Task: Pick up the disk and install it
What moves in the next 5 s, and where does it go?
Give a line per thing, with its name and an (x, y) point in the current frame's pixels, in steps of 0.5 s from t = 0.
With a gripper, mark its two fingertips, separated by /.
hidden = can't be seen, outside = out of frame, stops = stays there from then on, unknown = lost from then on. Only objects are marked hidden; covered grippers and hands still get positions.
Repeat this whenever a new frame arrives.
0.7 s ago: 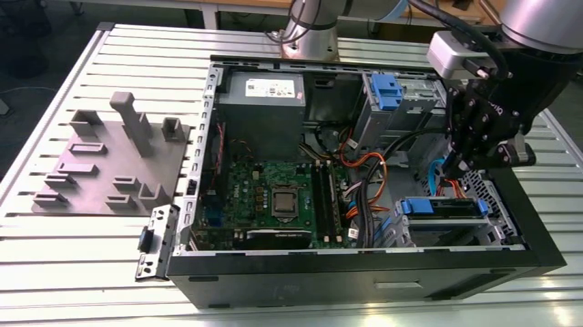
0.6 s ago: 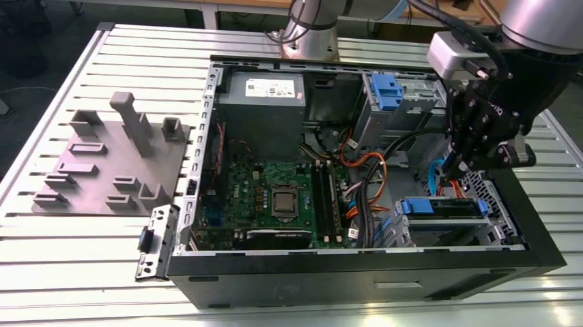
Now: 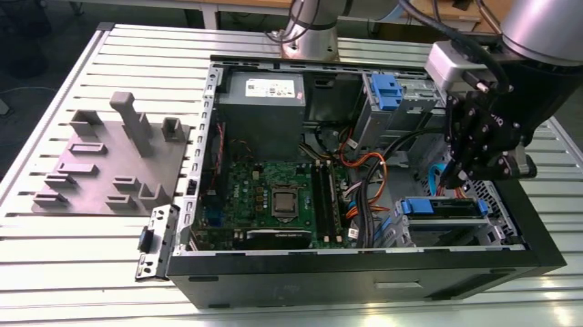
gripper: (451, 181)/(453, 185) (450, 189)/(452, 193) (447, 190)/(449, 194) (446, 193)/(448, 198) (448, 194)/(450, 198) (448, 195)/(450, 199) (447, 196)/(450, 200) (447, 197)/(450, 201) stops

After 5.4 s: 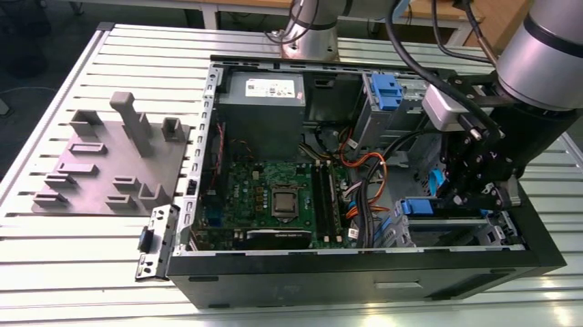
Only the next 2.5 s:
gripper: (446, 201)/(449, 206) (448, 196)/(453, 205) (453, 190)/(458, 199) (456, 192)/(458, 196) stops

